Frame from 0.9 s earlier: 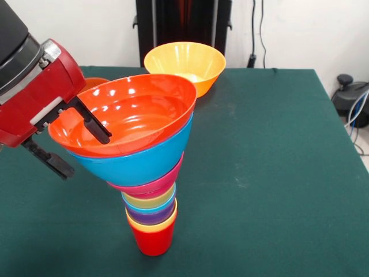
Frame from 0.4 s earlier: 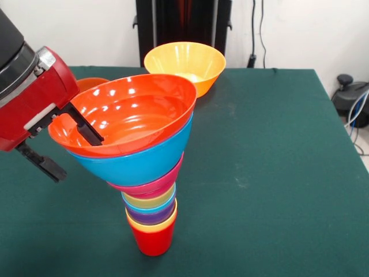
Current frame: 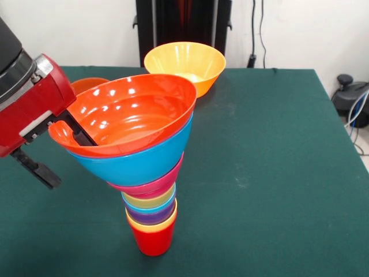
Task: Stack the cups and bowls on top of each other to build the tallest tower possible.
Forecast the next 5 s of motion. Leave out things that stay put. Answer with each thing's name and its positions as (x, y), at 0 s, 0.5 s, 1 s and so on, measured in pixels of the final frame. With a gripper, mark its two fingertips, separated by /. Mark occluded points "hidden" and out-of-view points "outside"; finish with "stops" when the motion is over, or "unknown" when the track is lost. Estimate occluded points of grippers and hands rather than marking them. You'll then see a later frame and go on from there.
gripper: (94, 154)/(66, 177) (99, 154)/(71, 178) (101, 152)/(73, 177) (88, 148)/(59, 172) (84, 139)/(54, 163) (89, 135)/(60, 159) (101, 140)/(73, 164) (103, 142)/(75, 165) (99, 140)/(71, 162) (113, 142)/(86, 164) (117, 143)/(90, 165)

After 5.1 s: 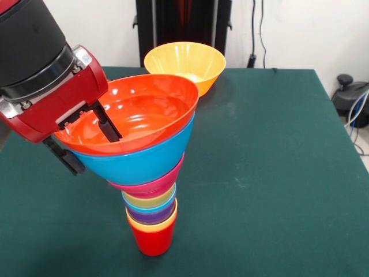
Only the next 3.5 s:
gripper: (116, 143)/(89, 165) (113, 143)/(86, 165) (108, 144)/(80, 165) (114, 142)/(87, 164) (123, 143)/(94, 165) (124, 143)/(95, 165) (121, 143)/(92, 166) (113, 144)/(83, 165)

